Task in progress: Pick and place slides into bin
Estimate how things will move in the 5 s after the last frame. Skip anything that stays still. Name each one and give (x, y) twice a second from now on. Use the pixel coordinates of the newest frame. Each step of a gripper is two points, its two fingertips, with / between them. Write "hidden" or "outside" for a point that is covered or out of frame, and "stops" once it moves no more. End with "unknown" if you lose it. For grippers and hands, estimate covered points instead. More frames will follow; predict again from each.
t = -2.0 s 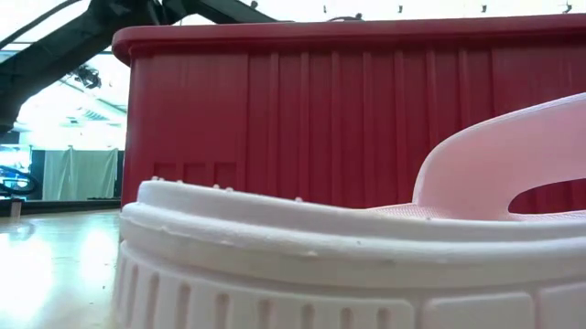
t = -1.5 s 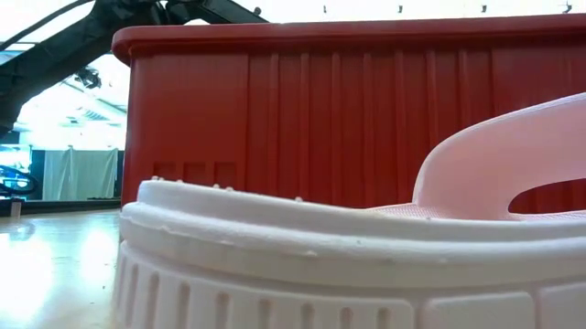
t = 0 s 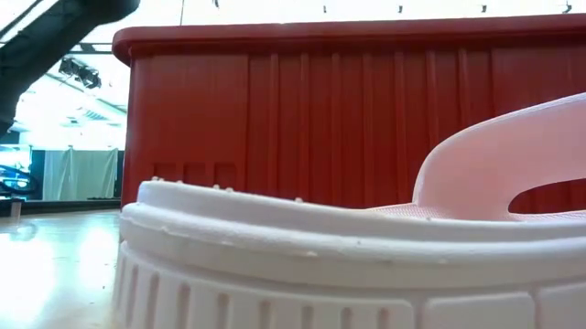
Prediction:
left gripper: outside outside outside outside (582, 9)/(584, 0) (551, 76)/(584, 33) (527, 126)/(582, 58) outside outside outside outside

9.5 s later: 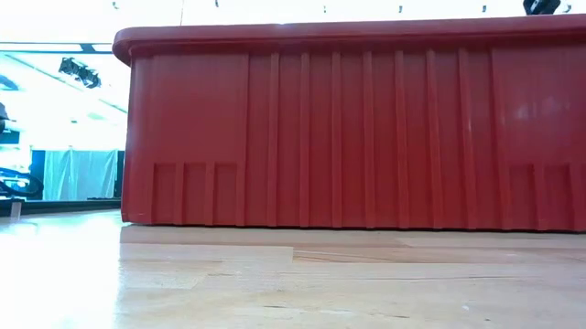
right gripper: outside outside outside outside (515, 7)/(525, 9) (512, 19)/(521, 20) (516, 25)/(526, 26) (536, 26)/(546, 27) (533, 26)/(543, 27) (530, 25)/(540, 26) (525, 25)/(535, 26)

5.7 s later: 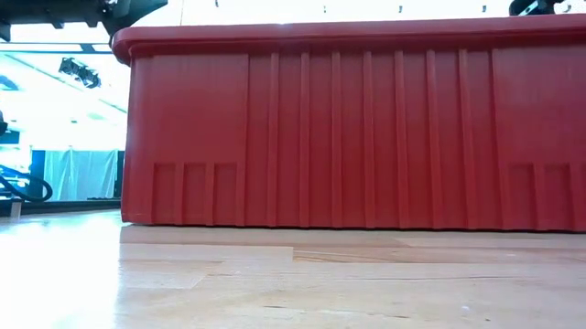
left gripper: (168, 3)/(164, 0) (168, 3)/(164, 0) (168, 10)/(164, 3) (168, 17)/(164, 7) (165, 21)/(163, 14) (162, 23)/(161, 19) stops

